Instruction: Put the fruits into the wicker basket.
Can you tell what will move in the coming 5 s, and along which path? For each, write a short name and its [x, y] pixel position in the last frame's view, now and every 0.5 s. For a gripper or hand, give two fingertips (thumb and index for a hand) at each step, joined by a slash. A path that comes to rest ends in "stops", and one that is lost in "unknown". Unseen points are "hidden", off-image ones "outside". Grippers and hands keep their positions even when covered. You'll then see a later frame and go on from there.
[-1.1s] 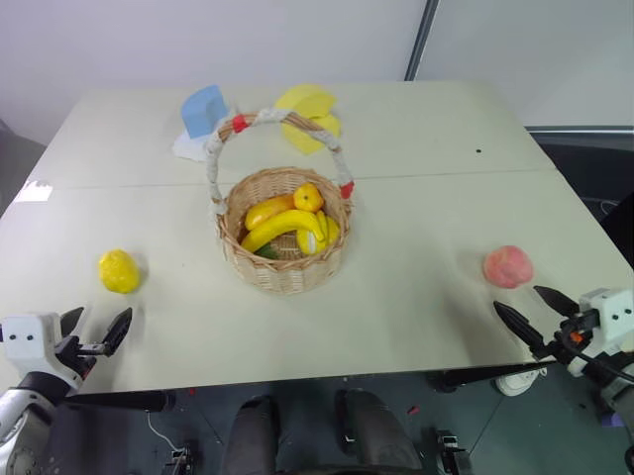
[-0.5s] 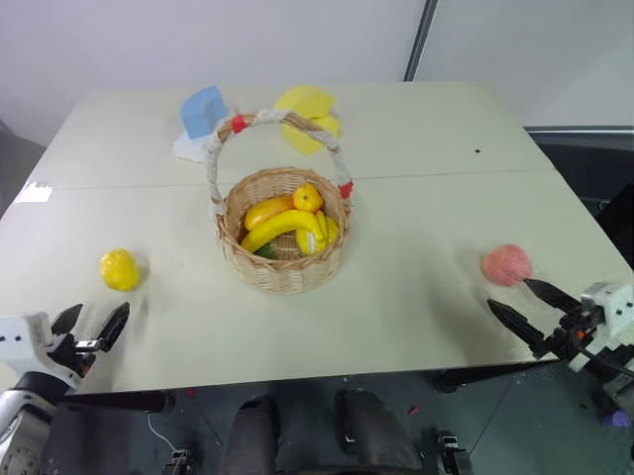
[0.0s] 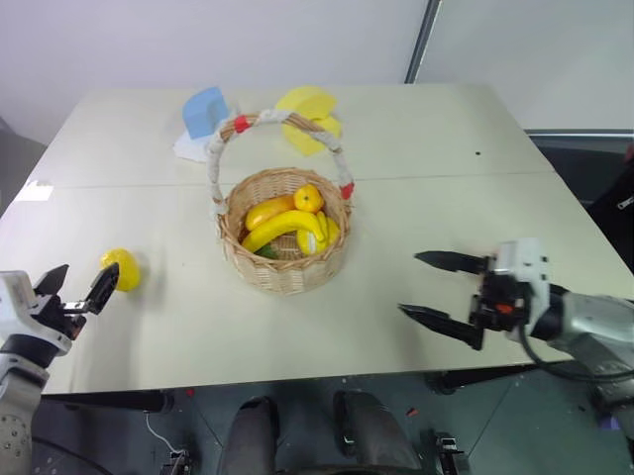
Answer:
yellow lemon: [119, 271] [119, 271] [157, 265] [220, 254] [283, 243] hidden hidden [284, 261] [283, 261] [280, 261] hidden
pink peach: hidden hidden hidden hidden [508, 267] [511, 267] [489, 255] [337, 213] [272, 224] [246, 241] [281, 212]
wicker fruit basket: [282, 213] [282, 213] [282, 213] [282, 213] [282, 213] [282, 213] [282, 213] [282, 213] [279, 212] [275, 209] [315, 186]
left gripper: [68, 264]/[117, 262] [99, 262]/[138, 255] [142, 250]/[182, 252] [200, 224]/[238, 240] [259, 199]/[295, 229] [344, 227]/[369, 278] [327, 238]/[350, 287] [228, 228]/[258, 261] [222, 229]/[253, 262] [229, 227]/[261, 259] [240, 225]/[272, 255]
right gripper: [398, 305]/[414, 255] [344, 296]/[355, 238] [344, 283]/[358, 227] [365, 268]/[384, 218] [386, 253]/[410, 209] [487, 262]/[527, 244] [466, 262]/[502, 245] [319, 235]/[346, 199] [295, 222]/[324, 191] [323, 204]/[351, 178] [365, 169]/[377, 166]
human hand: outside [621, 168]/[607, 166] [611, 164]/[598, 161] [598, 155]/[586, 153] [584, 145]/[574, 144] [570, 142]/[559, 142] [563, 140]/[551, 141] [554, 136]/[543, 136] [549, 134]/[537, 136] [542, 135]/[531, 138] [556, 140]/[546, 143]

